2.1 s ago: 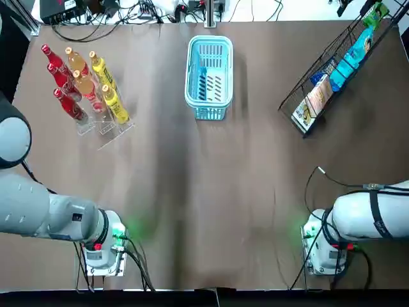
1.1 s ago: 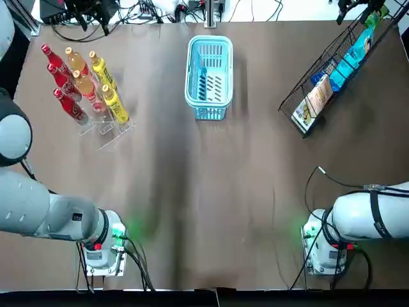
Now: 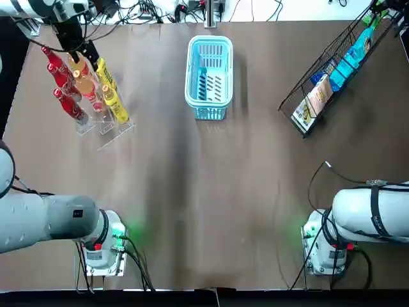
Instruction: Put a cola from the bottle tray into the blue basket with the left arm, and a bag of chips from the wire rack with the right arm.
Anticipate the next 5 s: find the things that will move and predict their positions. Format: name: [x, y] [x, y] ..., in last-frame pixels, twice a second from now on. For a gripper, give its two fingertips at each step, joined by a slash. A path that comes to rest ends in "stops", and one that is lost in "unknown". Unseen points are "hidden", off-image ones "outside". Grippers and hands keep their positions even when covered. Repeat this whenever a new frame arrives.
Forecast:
light blue bag of chips: [362, 45] [362, 45] [362, 45] [362, 45] [361, 45] [361, 45] [362, 43] [366, 33] [358, 23] [317, 21] [262, 38]
left gripper: [77, 62]/[96, 69] [74, 74]/[90, 79] [72, 86]/[83, 89] [69, 93]/[77, 95] [66, 82]/[74, 84] [63, 71]/[70, 73] [60, 64]/[67, 66] [56, 69]/[62, 70] [54, 75]/[60, 76] stops
right gripper: [370, 24]/[395, 35] [366, 24]/[391, 35] [363, 25]/[386, 35] [360, 26]/[382, 36] [361, 32]/[377, 38] [362, 38]/[371, 41] [364, 39]/[369, 40] [368, 28]/[373, 29] [360, 16]/[365, 17] [319, 13]/[323, 15] [263, 31]/[267, 32]

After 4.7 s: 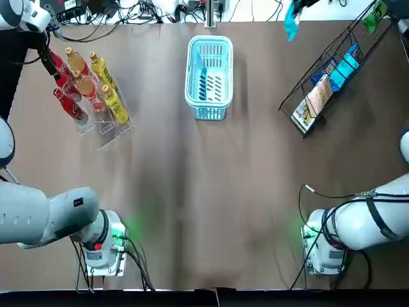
red cola bottle: [65, 84] [65, 84] [65, 84] [65, 83] [58, 76] [51, 69] [74, 67] [112, 69] [141, 69] [166, 69] [190, 70]
light blue bag of chips: [291, 22] [239, 51] [220, 64] [209, 81] [207, 84] [205, 87] stops
left gripper: [54, 77]/[60, 78] [52, 75]/[57, 77] [52, 75]/[56, 76] [51, 74]/[56, 74] [43, 63]/[47, 64] [35, 53]/[39, 53] [60, 49]/[65, 49] [101, 50]/[109, 49] [132, 51]/[140, 50] [157, 52]/[165, 51] [182, 54]/[191, 53]
right gripper: [293, 15]/[297, 17] [240, 43]/[243, 44] [221, 57]/[225, 57] [216, 57]/[225, 60] [246, 36]/[260, 38] [276, 15]/[295, 15] outside outside outside outside [340, 14]/[363, 10]

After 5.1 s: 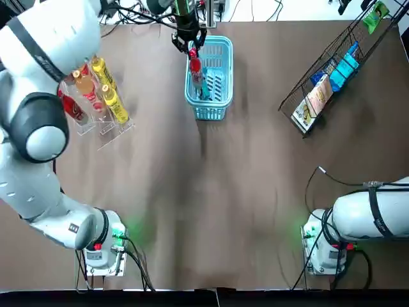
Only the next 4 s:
red cola bottle: [196, 70] [204, 73] [207, 82] [207, 88] [207, 92] [207, 95] stops
left gripper: [189, 54]/[197, 53] [198, 60]/[208, 59] [202, 70]/[211, 69] [203, 77]/[212, 76] [203, 83]/[213, 82] [199, 81]/[213, 79] [183, 56]/[205, 52] [147, 31]/[169, 32] outside
right gripper: [340, 14]/[363, 10] [339, 16]/[362, 12] [339, 18]/[362, 13] [339, 18]/[362, 14] [338, 18]/[361, 14] [338, 19]/[361, 14] [338, 19]/[361, 14] [337, 22]/[360, 18] [337, 22]/[360, 18]

